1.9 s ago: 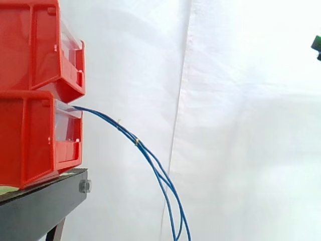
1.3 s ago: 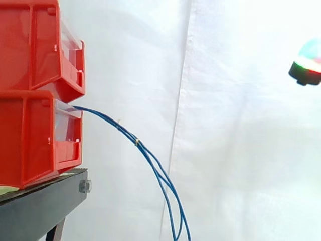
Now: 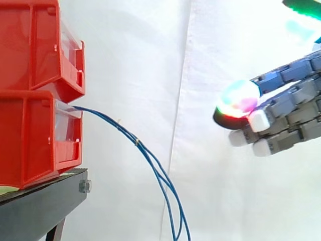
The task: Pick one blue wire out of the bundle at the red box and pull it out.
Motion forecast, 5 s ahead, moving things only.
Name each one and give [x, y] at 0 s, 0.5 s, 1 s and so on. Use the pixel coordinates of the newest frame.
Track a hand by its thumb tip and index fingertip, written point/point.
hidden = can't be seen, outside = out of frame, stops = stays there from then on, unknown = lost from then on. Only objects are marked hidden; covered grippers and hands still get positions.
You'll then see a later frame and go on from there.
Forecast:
single blue wire: [150, 154] [150, 154] [149, 154] [150, 154] [150, 154] [150, 154] [150, 154] [153, 153] [155, 152] [161, 148] [162, 145]
tied bundle of blue wires: [148, 157] [148, 157] [147, 157] [148, 157] [148, 157] [148, 157] [148, 157] [150, 156] [152, 155] [157, 151] [159, 149]
five-fingered robot hand: [293, 26]/[228, 105] [244, 64]/[194, 136] [197, 104]/[155, 169] [150, 131]/[107, 192] [136, 123]/[96, 184] [139, 124]/[101, 181] [143, 129]/[108, 181] [146, 130]/[112, 172] [148, 129]/[117, 161] [149, 127]/[120, 152] [150, 128]/[122, 149]

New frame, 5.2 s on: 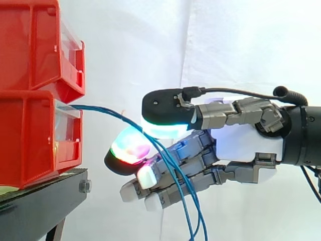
single blue wire: [161, 146] [168, 142] [174, 141] [167, 143] [167, 141] [169, 140] [169, 138] [174, 136] [174, 136] [171, 135] [171, 135]
tied bundle of blue wires: [158, 149] [164, 146] [166, 145] [162, 145] [163, 144] [164, 143] [164, 141] [167, 140] stops
five-fingered robot hand: [150, 129]/[122, 150] [147, 109]/[124, 148] [149, 120]/[127, 145] [149, 126]/[127, 146] [149, 124]/[127, 144] [154, 133]/[126, 143] [150, 123]/[127, 140] [151, 112]/[127, 138] [150, 112]/[128, 137] [149, 114]/[130, 136] [149, 114]/[130, 134]

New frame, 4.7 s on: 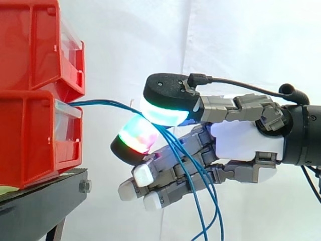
single blue wire: [171, 135] [171, 135] [170, 135] [177, 131] [179, 130] [176, 131] [179, 130] [184, 129] [186, 130] [183, 127] [187, 125]
tied bundle of blue wires: [167, 138] [167, 138] [166, 138] [170, 135] [172, 134] [172, 134] [174, 133] [178, 130] [180, 129] [176, 130] [178, 129]
five-fingered robot hand: [149, 114]/[130, 135] [150, 114]/[130, 134] [150, 114]/[130, 133] [152, 109]/[132, 131] [152, 108]/[134, 130] [154, 118]/[135, 130] [153, 114]/[136, 129] [149, 103]/[137, 126] [152, 105]/[135, 124] [152, 104]/[133, 125] [150, 95]/[135, 125]

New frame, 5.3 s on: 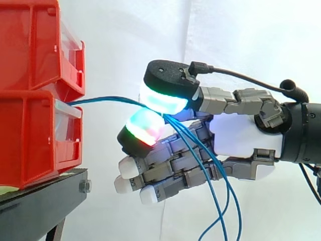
single blue wire: [182, 127] [188, 123] [193, 120] [185, 124] [192, 123] [195, 122] [189, 124] [187, 124] [193, 124] [186, 126] [187, 127]
tied bundle of blue wires: [177, 129] [179, 128] [180, 126] [176, 128] [163, 137] [143, 148] stops
five-fingered robot hand: [148, 101]/[137, 126] [151, 97]/[136, 122] [151, 94]/[136, 121] [150, 101]/[137, 122] [156, 110]/[136, 123] [158, 104]/[136, 122] [153, 101]/[137, 123] [149, 97]/[137, 123] [148, 89]/[138, 123] [147, 98]/[139, 125] [147, 98]/[139, 125]

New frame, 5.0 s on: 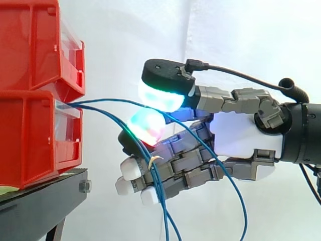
single blue wire: [187, 127] [174, 130] [175, 133] [180, 129] [186, 124] [190, 127] [191, 130] [190, 131] [188, 131] [187, 132] [178, 131]
tied bundle of blue wires: [143, 149] [143, 149] [143, 149] [141, 149] [139, 150] [137, 150] [135, 150] [134, 150] [133, 150] stops
five-fingered robot hand: [147, 98]/[139, 125] [151, 104]/[139, 126] [151, 107]/[139, 127] [154, 103]/[143, 123] [157, 98]/[146, 119] [159, 100]/[153, 122] [163, 103]/[156, 126] [165, 104]/[156, 127] [167, 106]/[156, 128] [170, 107]/[156, 130] [168, 111]/[155, 131]

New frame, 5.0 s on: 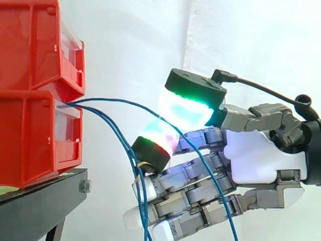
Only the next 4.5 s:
single blue wire: [178, 131] [184, 132] [186, 132] [187, 132] [181, 130] [186, 129] [191, 129] [191, 130] [187, 132] [183, 133]
five-fingered robot hand: [168, 111]/[155, 131] [162, 108]/[153, 130] [162, 86]/[154, 129] [167, 107]/[155, 129] [165, 109]/[155, 130] [163, 106]/[156, 128] [159, 106]/[158, 127] [160, 108]/[159, 128] [164, 111]/[159, 132] [167, 114]/[159, 136]

